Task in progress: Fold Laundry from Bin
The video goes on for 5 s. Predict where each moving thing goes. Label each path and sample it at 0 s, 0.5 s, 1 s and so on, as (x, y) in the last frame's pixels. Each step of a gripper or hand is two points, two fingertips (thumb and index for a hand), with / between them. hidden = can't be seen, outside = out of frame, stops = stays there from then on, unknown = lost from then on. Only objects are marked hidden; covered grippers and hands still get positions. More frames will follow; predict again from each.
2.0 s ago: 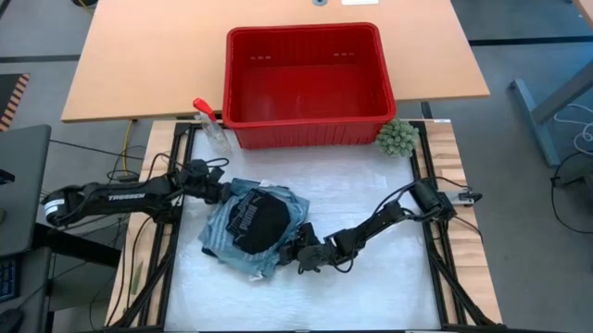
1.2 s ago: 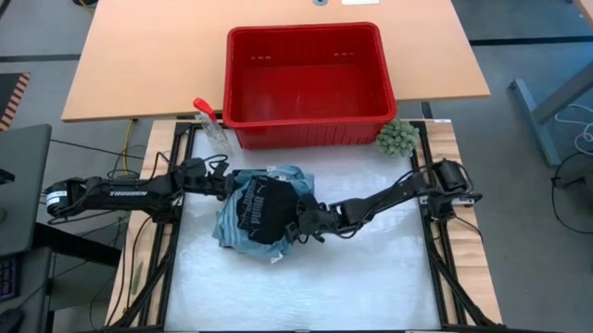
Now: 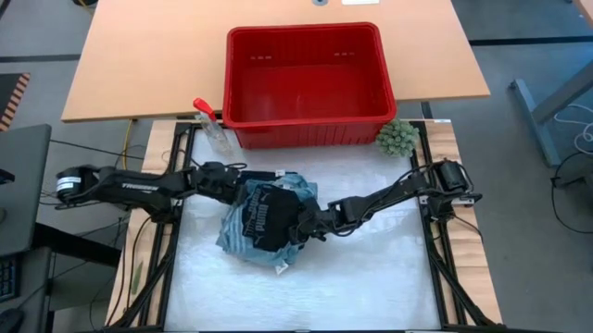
blue striped garment: (266, 219) (265, 219) (264, 220) (263, 221) (264, 221) (272, 214) (280, 207) (289, 180) (298, 135) (309, 70) (302, 56)
black Puma underwear: (272, 216) (271, 216) (271, 214) (268, 212) (269, 212) (275, 207) (282, 203) (293, 178) (305, 132) (321, 63) (314, 44)
dark folded garment with white label: (264, 207) (264, 207) (265, 207) (265, 206) (267, 206) (273, 200) (279, 193) (287, 167) (296, 124) (303, 60) (298, 57)
robot's left gripper: (254, 203)/(258, 203) (243, 198)/(249, 199) (230, 191)/(239, 193) (235, 198)/(243, 198) (242, 200)/(246, 200) (251, 198)/(252, 198) (265, 190)/(265, 190) (278, 171)/(278, 171) (281, 126)/(281, 126) (298, 64)/(298, 64) (296, 49)/(296, 49)
robot's right gripper: (291, 227)/(295, 225) (292, 233)/(297, 231) (292, 234)/(297, 233) (288, 233)/(292, 231) (290, 227)/(294, 226) (290, 222)/(295, 221) (301, 209)/(306, 207) (309, 187)/(313, 185) (314, 140)/(317, 139) (324, 81)/(327, 80) (319, 63)/(323, 63)

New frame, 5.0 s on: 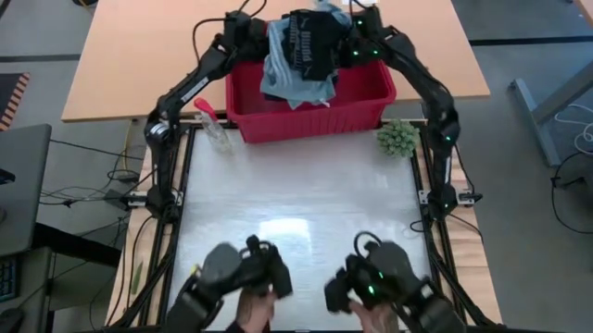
blue striped garment: (302, 56) (300, 65) (303, 72) (308, 77) (313, 77) (315, 78) stops
black Puma underwear: (314, 44) (309, 55) (307, 64) (305, 70) (309, 71) (311, 72) stops
dark folded garment with white label: (298, 57) (297, 68) (298, 74) hidden hidden hidden hidden hidden hidden hidden hidden
hand on the left: (275, 292)/(262, 277) (276, 268)/(265, 253) (269, 265)/(256, 252) (264, 261)/(250, 250) (272, 267)/(259, 255) (282, 277)/(271, 264) (291, 287)/(282, 273) outside outside outside outside
hand on the right: (350, 302)/(362, 288) (338, 276)/(351, 263) (348, 273)/(360, 260) (360, 277)/(372, 264) (372, 285)/(385, 272) (386, 300)/(400, 287) (399, 315)/(415, 301) outside outside outside outside
robot's left gripper: (296, 49)/(296, 49) (292, 58)/(292, 58) (282, 67)/(288, 67) (264, 52)/(272, 53) (295, 51)/(301, 54) (309, 72)/(314, 76) (307, 67)/(312, 71) (303, 64)/(307, 70) (297, 145)/(297, 147) (271, 167)/(271, 167) (252, 179)/(252, 179)
robot's right gripper: (319, 63)/(323, 63) (316, 72)/(319, 72) (327, 79)/(332, 79) (334, 87)/(340, 87) (344, 83)/(351, 82) (340, 83)/(350, 81) (353, 63)/(364, 60) (342, 85)/(349, 76) (338, 148)/(338, 135) (336, 177)/(337, 164) (333, 177)/(334, 173)

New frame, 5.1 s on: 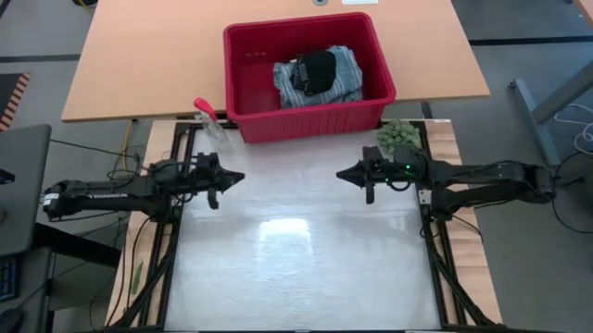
robot's left gripper: (246, 177)/(246, 177) (225, 170)/(225, 170) (221, 170)/(221, 170) (225, 172)/(225, 172) (231, 179)/(231, 179) (230, 184)/(230, 184) stops
robot's right gripper: (335, 175)/(335, 175) (348, 178)/(348, 178) (362, 175)/(362, 175) (364, 176)/(364, 176) (362, 191)/(362, 191) stops

